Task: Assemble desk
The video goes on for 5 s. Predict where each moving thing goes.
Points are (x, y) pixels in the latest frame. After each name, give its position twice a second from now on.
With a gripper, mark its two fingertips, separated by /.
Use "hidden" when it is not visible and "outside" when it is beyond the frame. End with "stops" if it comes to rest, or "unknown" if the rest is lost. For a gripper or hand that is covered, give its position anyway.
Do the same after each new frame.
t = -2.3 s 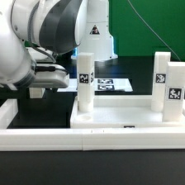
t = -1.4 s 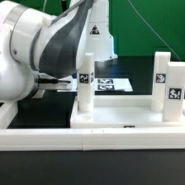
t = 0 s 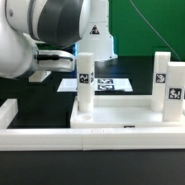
white desk leg: (41, 70) (39, 62) (35, 70) (31, 66) (41, 66) (51, 66) (67, 67) (79, 70) (81, 73) (82, 76) (83, 80)
gripper: (32, 67)/(43, 67) (32, 59)/(44, 59) (28, 61)/(41, 61) (24, 54)/(38, 54) (25, 51)/(39, 51) (49, 50)/(65, 50) (54, 53)/(70, 53) (71, 56)/(87, 55) (74, 57)/(90, 56) (74, 63)/(91, 62) (75, 66)/(91, 66)

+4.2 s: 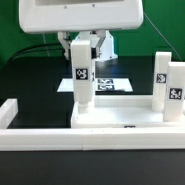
white desk leg: (82, 74) (82, 78) (83, 82) (82, 89) (82, 90) (82, 89) (82, 89) (82, 89) (82, 89) stops
gripper: (74, 59)/(91, 58) (75, 66)/(91, 65) (75, 67)/(91, 66) (75, 73)/(91, 73) (75, 75)/(91, 75) (66, 74)/(98, 74) (58, 59)/(96, 58) (57, 64)/(95, 64) (61, 70)/(99, 68) (69, 71)/(92, 70) (72, 71)/(89, 71)

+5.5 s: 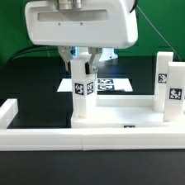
white desk leg: (84, 89) (91, 90) (91, 90) (91, 90) (91, 90) (91, 90) (90, 90) (88, 91) (90, 91) stops
white desk top with attached legs: (129, 112) (132, 111) (132, 111) (132, 111) (132, 111) (132, 111) (132, 111) (132, 112) stops
gripper: (76, 71)/(89, 72) (86, 71)/(92, 74) (82, 69)/(95, 76) (77, 70)/(104, 74) (74, 72)/(111, 72) (73, 73)/(111, 71) (82, 73)/(98, 72) (80, 73)/(97, 73) (80, 73)/(94, 74) (83, 73)/(91, 75) (77, 73)/(98, 78)

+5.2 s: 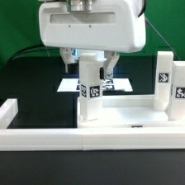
gripper: (75, 73)/(102, 78) (72, 74)/(107, 76) (74, 77)/(111, 76) (73, 78)/(108, 75) (83, 78)/(98, 76) (82, 77)/(99, 77) (84, 77)/(99, 78) (85, 77)/(96, 79) (75, 78)/(106, 82) (73, 80)/(110, 81) (73, 79)/(109, 77)

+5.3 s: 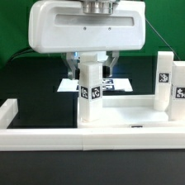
gripper: (76, 78)/(104, 76) (82, 78)/(97, 77) (79, 78)/(95, 77) (82, 77)/(97, 78) (82, 78)/(92, 80) (89, 78)/(90, 81) (86, 79)/(98, 84) (81, 79)/(107, 83) (76, 78)/(113, 78) (72, 79)/(110, 77) (82, 78)/(99, 78)

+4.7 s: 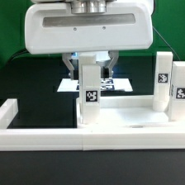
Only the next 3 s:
white desk leg: (91, 95) (90, 96) (89, 96) (88, 95) stops
gripper: (79, 79)/(102, 77) (82, 78)/(99, 78) (81, 78)/(95, 79) (82, 77)/(90, 79) (90, 76)/(88, 79) (90, 76)/(83, 79) (92, 72)/(82, 77)

